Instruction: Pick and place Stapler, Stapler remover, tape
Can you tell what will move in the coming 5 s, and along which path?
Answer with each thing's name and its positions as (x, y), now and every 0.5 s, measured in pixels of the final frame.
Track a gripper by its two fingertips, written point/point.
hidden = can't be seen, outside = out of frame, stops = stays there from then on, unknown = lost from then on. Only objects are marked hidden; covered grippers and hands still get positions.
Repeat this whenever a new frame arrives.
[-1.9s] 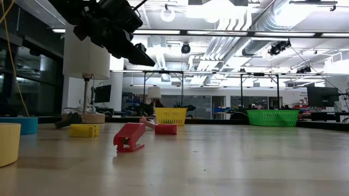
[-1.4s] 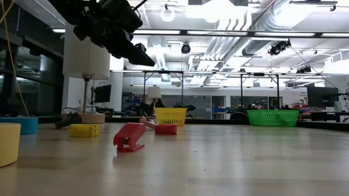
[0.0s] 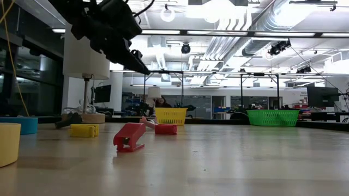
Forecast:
blue tape roll: (15, 126) (15, 126) (15, 126) (15, 126) (13, 126) (11, 126) (11, 126) (11, 126) (12, 125) (35, 111) (122, 61)
robot's left gripper: (148, 74)/(142, 71) (117, 89)/(114, 86) (76, 93)/(71, 88) (44, 114)/(40, 115) (37, 116)/(31, 114) (30, 111)/(19, 104) (22, 116)/(13, 113) (24, 118)/(18, 115) (12, 130)/(5, 130) (51, 120)/(49, 119) (142, 56)/(141, 55)
robot's right gripper: outside outside (311, 31)/(309, 31) (300, 37)/(299, 36) (300, 43)/(298, 42) (305, 46)/(302, 44) (308, 47)/(304, 46) (310, 48)/(306, 47) (310, 48)/(306, 47) (289, 58)/(286, 58) (261, 57)/(256, 60)

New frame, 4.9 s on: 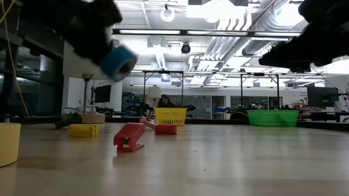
blue tape roll: (119, 64) (136, 52) (154, 40) (156, 37) (156, 38) (160, 50) (213, 57) (264, 61) hidden hidden hidden
robot's left gripper: (130, 69)/(130, 68) (164, 34)/(164, 33) (166, 41)/(166, 41) (165, 42)/(165, 42) (165, 44)/(164, 43) (164, 47)/(162, 42) (154, 52)/(153, 48) (149, 58)/(148, 55) stops
robot's right gripper: (263, 60)/(260, 63) (227, 40)/(221, 45) (165, 43)/(165, 47) (151, 31)/(151, 36) (151, 34)/(151, 35) (154, 48)/(154, 48) (193, 67)/(192, 67) (291, 59)/(289, 61) outside outside outside

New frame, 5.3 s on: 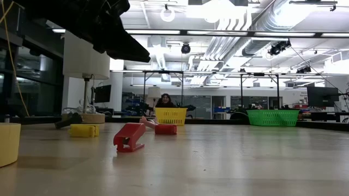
robot's left gripper: (149, 58)/(148, 54) (149, 58)/(148, 55) (149, 58)/(148, 54) (149, 58)/(148, 54) (149, 58)/(148, 54) (149, 59)/(148, 54) (149, 58)/(148, 53) (149, 59)/(148, 54) (149, 59)/(148, 54) (136, 67)/(134, 59) (97, 87)/(94, 74)
robot's right gripper: outside outside outside outside outside outside outside outside outside outside outside/(348, 63)

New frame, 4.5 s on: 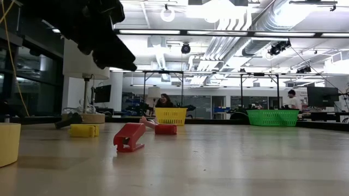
yellow tape roll: (7, 144) (7, 144) (7, 144) hidden hidden hidden hidden hidden (200, 39) (210, 36) (216, 31)
robot's left gripper: (136, 67)/(134, 59) (97, 87)/(94, 74) (59, 67)/(52, 47) (4, 102)/outside outside outside outside (129, 74)/(129, 75) (194, 40)/(196, 40) (205, 44)/(207, 44) (209, 40)/(211, 40)
robot's right gripper: outside outside/(348, 63) (310, 102)/(300, 96) (295, 97)/(287, 90) (295, 100)/(287, 93) (298, 102)/(290, 95) (296, 101)/(288, 94) (260, 88)/(252, 85) (233, 53)/(225, 54) (229, 39)/(221, 41) (228, 20)/(221, 24)

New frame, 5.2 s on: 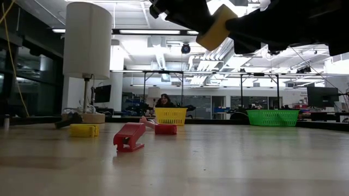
yellow tape roll: (217, 28) (214, 35) (216, 59) (258, 74) (314, 65) hidden hidden hidden hidden hidden hidden
robot's left gripper: (210, 40)/(212, 40) (208, 44)/(213, 44) (199, 44)/(204, 46) (172, 56)/(176, 59) (170, 57)/(174, 60) (170, 57)/(174, 60) (170, 57)/(174, 60) (170, 57)/(174, 60) (170, 57)/(174, 60) (171, 58)/(174, 60) (174, 57)/(178, 59)
robot's right gripper: (228, 18)/(223, 21) (222, 20)/(220, 21) (216, 53)/(215, 54) (250, 79)/(248, 80) outside outside outside outside stops

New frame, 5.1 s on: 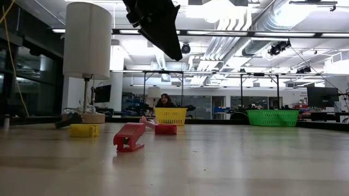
robot's left gripper: (175, 57)/(179, 59) (175, 58)/(179, 59) (176, 57)/(180, 58) (176, 57)/(180, 58) (151, 62)/(153, 67) (116, 80)/(118, 85) (92, 79)/(95, 82) (70, 94)/(75, 98) (55, 108)/(62, 116) (55, 116)/(59, 124) (58, 110)/(65, 109)
robot's right gripper: outside outside outside outside outside (280, 74)/(273, 77) (264, 77)/(260, 80) (259, 78)/(257, 80) (251, 69)/(250, 73) (250, 66)/(249, 71) (250, 67)/(249, 71)

